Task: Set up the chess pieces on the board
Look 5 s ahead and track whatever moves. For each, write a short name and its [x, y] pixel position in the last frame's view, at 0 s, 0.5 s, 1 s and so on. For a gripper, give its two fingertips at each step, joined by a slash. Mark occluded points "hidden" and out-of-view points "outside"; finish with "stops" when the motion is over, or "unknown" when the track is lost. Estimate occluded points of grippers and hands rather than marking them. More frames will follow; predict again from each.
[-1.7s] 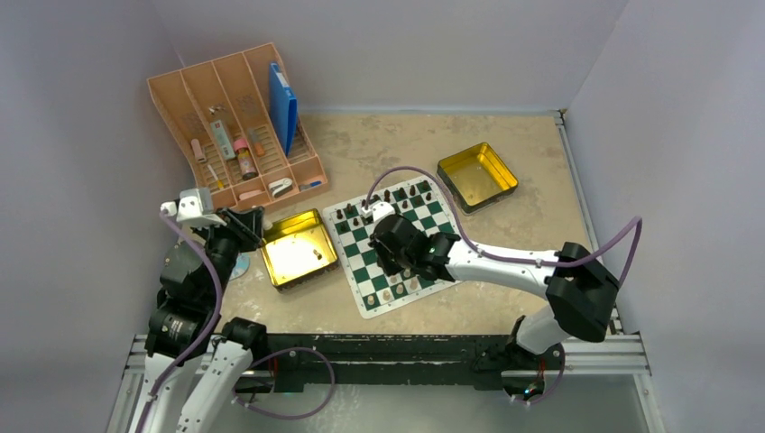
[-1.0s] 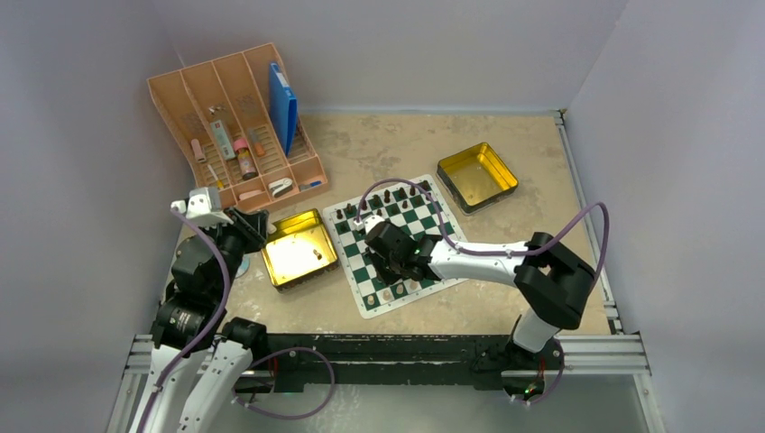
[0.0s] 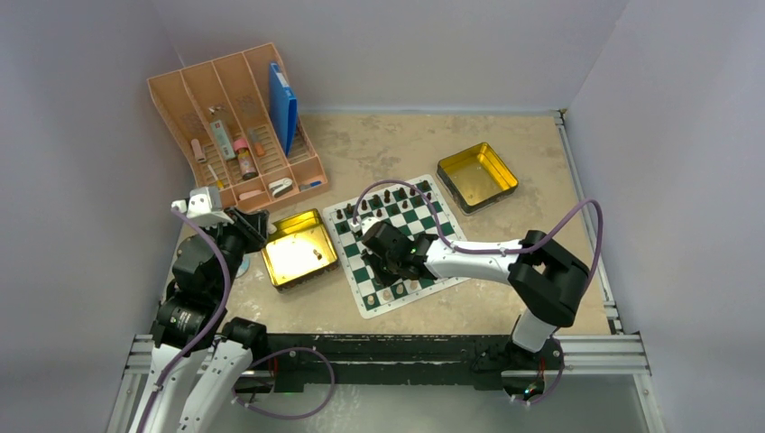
light wooden pawn: [271, 227] [274, 227] [279, 227] [307, 224] [333, 221] [343, 219] [346, 218] [352, 230] [361, 243] [363, 246] [361, 240]
robot's left gripper: [259, 211]/[265, 210] [260, 211]/[266, 210] [269, 210]/[274, 210] [302, 216]/[307, 218] [332, 213]/[335, 217] [344, 215]/[345, 219] [346, 212]/[347, 215] [347, 220]/[349, 223] [347, 223]/[348, 224] [346, 219]/[349, 231] [364, 230]/[367, 238]
robot's right gripper: [379, 279]/[380, 278] [377, 280]/[379, 279] [369, 285]/[381, 275] [357, 269]/[370, 256] [353, 242]/[366, 225] [361, 229]/[374, 214] [337, 234]/[345, 221] [347, 231]/[348, 230] [362, 248]/[362, 246] [362, 249]/[363, 247] [361, 243]/[362, 241]

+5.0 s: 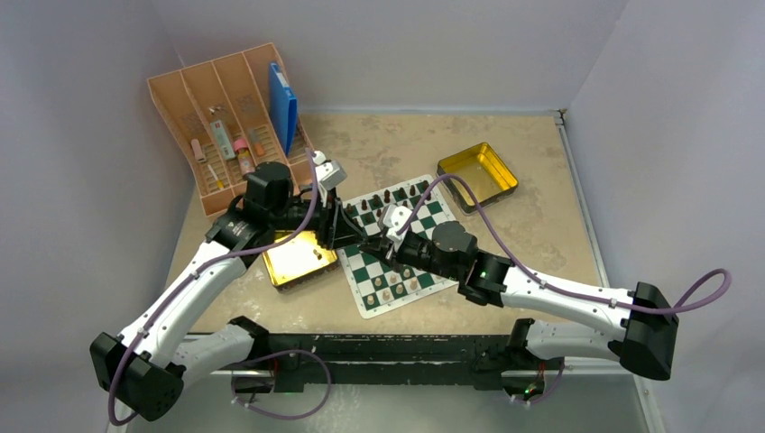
robot's left gripper: [364, 230]/[367, 238] [365, 232]/[365, 233] [356, 226]/[357, 227] [393, 232]/[395, 234] [434, 254]/[436, 256] [435, 262]/[437, 263] [434, 264]/[436, 265] [431, 266]/[432, 267] [431, 269]/[433, 270] [427, 271]/[434, 277] [432, 263]/[440, 269]
robot's right gripper: [361, 243]/[362, 241] [362, 242]/[363, 239] [372, 254]/[390, 227] [415, 223]/[443, 197] [469, 204]/[494, 186] [477, 204]/[501, 188] [480, 202]/[505, 187] [479, 205]/[503, 190] [482, 209]/[506, 193] [477, 210]/[503, 194] [475, 213]/[501, 196]

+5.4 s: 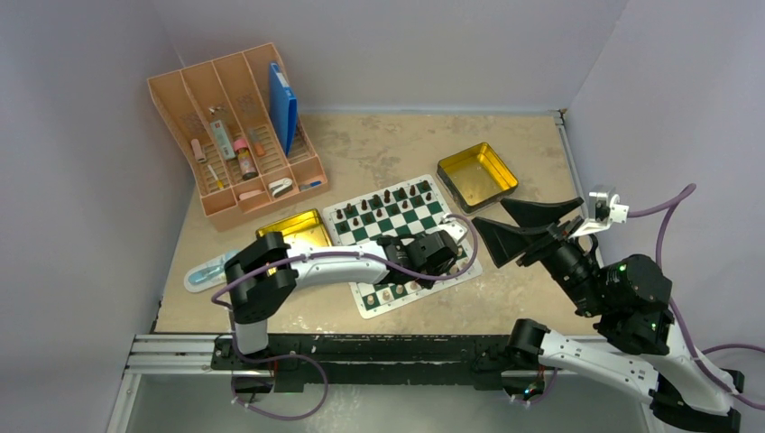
robot's left gripper: [425, 268]/[433, 275] [424, 273]/[429, 277] [425, 273]/[429, 277] [426, 273]/[431, 276] [425, 268]/[437, 277] [427, 254]/[439, 263] [391, 213]/[402, 216] [320, 218]/[331, 218] [298, 241]/[307, 237] [303, 241]/[312, 235] [311, 249]/[320, 244]
robot's right gripper: [474, 215]/[500, 197] [474, 215]/[500, 197] [472, 215]/[498, 198] [472, 216]/[498, 198] [472, 217]/[498, 199] [468, 220]/[496, 202] [449, 223]/[478, 207] [407, 238]/[441, 226] [397, 241]/[429, 229] [394, 228]/[428, 221] [380, 227]/[414, 219]

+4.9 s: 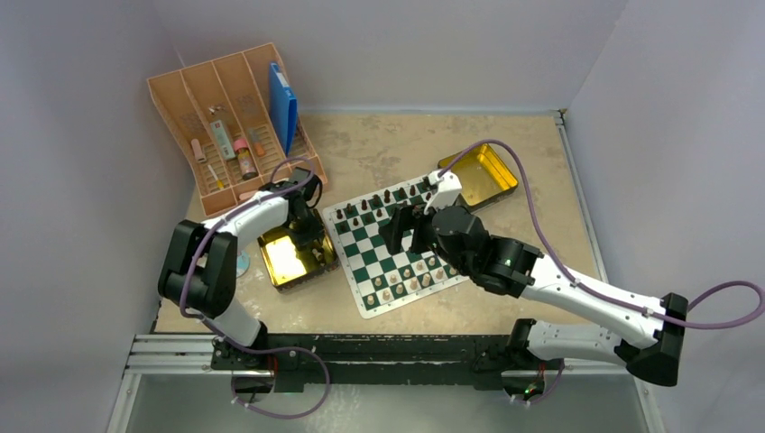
light wooden pawn: [318, 254] [316, 252] [314, 251] hidden [317, 223] [332, 220] [338, 215] [346, 212] [357, 220] [359, 244] [353, 249]
robot's left gripper: [311, 249]/[319, 243] [313, 255]/[316, 253] [303, 242]/[305, 241] [303, 207]/[305, 206] [316, 222]/[317, 220] [332, 222]/[333, 220] [335, 216]/[336, 214] [332, 220]/[335, 212] [331, 223]/[337, 223] [341, 229]/[341, 238] [344, 240]/[343, 247]
robot's right gripper: [381, 228]/[415, 220] [381, 227]/[415, 219] [373, 224]/[405, 220] [329, 241]/[353, 234] [326, 235]/[340, 229] [329, 226]/[342, 220] [331, 219]/[339, 216] [335, 216]/[337, 215] [368, 217]/[370, 215] [364, 246]/[364, 244] [358, 248]/[359, 246]

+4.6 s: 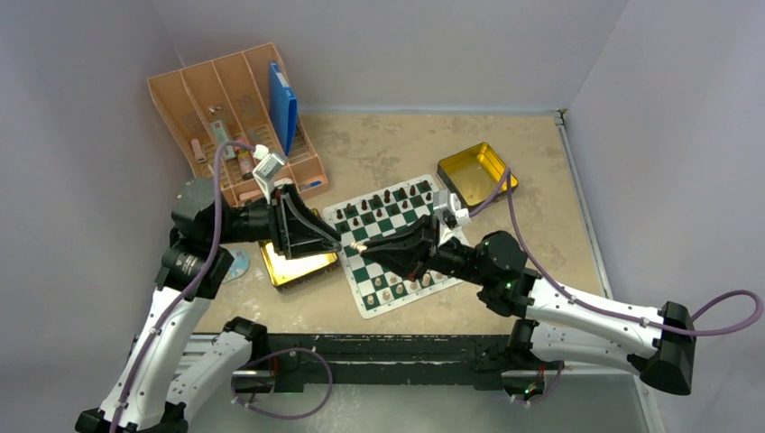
light wooden pawn: [357, 248] [352, 249] [347, 251] [351, 249] [350, 225] hidden hidden hidden [365, 287] stops
robot's left gripper: [341, 234]/[341, 243] [345, 240]/[344, 246] [344, 246]/[344, 248] [347, 241]/[347, 242] [349, 223]/[350, 223] [354, 248]/[356, 248] [360, 276]/[362, 276] [363, 282]/[365, 283] [365, 284]/[367, 285] stops
robot's right gripper: [362, 248]/[363, 245] [356, 249]/[356, 246] [347, 251]/[348, 248] [355, 253]/[359, 234] [396, 253]/[410, 223] [414, 249]/[433, 225] [425, 243]/[446, 223] stops

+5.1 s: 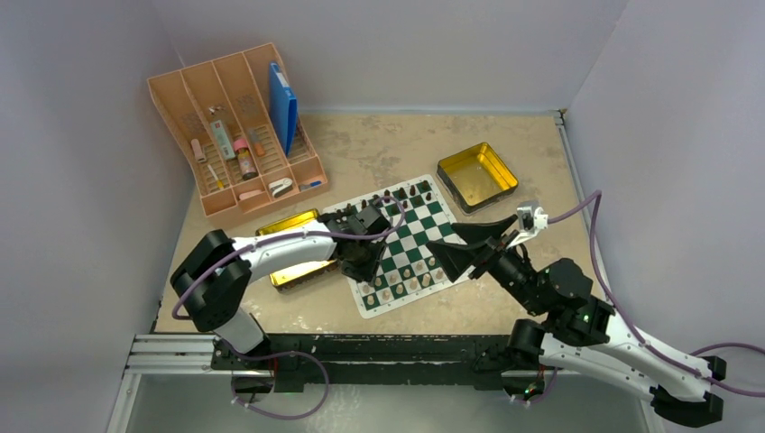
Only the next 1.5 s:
robot's left gripper: [363, 280]/[373, 283] [365, 245]/[383, 250] [348, 231]/[365, 238] [351, 237]/[367, 245]

